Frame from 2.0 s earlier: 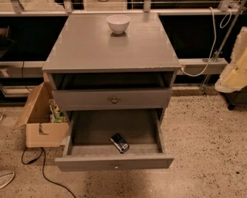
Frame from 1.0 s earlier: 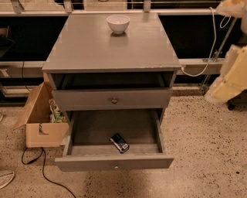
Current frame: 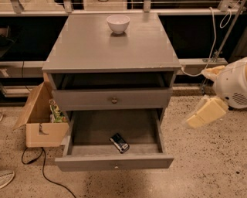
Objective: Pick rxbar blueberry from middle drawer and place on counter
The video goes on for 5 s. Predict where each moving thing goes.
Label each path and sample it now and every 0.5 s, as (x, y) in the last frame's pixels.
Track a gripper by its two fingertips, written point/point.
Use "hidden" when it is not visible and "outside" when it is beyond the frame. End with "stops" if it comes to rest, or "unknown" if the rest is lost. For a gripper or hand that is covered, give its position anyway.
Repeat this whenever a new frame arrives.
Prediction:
robot gripper with yellow fingers: (185, 124)/(202, 72) (183, 124)/(201, 73) (168, 129)/(188, 85) (149, 133)/(171, 99) (132, 136)/(156, 111) (126, 135)/(151, 113) (120, 140)/(142, 121) (114, 142)/(135, 126) (109, 143)/(129, 129) (105, 143)/(126, 129) (103, 144)/(123, 130)

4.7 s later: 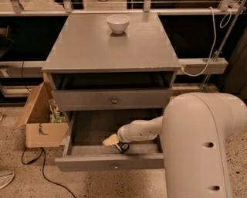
dark blue rxbar blueberry: (119, 143) (119, 143) (119, 143) (119, 143) (119, 143) (120, 143) (120, 144) (122, 143) (125, 140) (126, 134) (124, 128)
robot gripper with yellow fingers: (103, 143)/(124, 130) (103, 145)/(123, 131) (104, 146)/(124, 132) (107, 144)/(123, 133) (110, 142)/(122, 134) (112, 140)/(119, 136) (112, 140)/(119, 136) (113, 140)/(120, 134) (116, 136)/(123, 129) (118, 131)/(124, 123) (116, 127)/(121, 117)

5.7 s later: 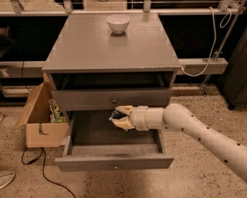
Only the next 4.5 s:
dark blue rxbar blueberry: (121, 120) (123, 112) (125, 98) (127, 86) (130, 72) (134, 57) (133, 50) (130, 47) (127, 46) (123, 52)
robot gripper with yellow fingers: (112, 121)/(117, 109) (113, 112)/(118, 100) (114, 97)/(120, 84) (115, 83)/(122, 71) (117, 68)/(126, 57) (121, 52)/(130, 42) (120, 45)/(128, 37) (117, 42)/(124, 36) (115, 41)/(122, 36) (114, 41)/(126, 31)

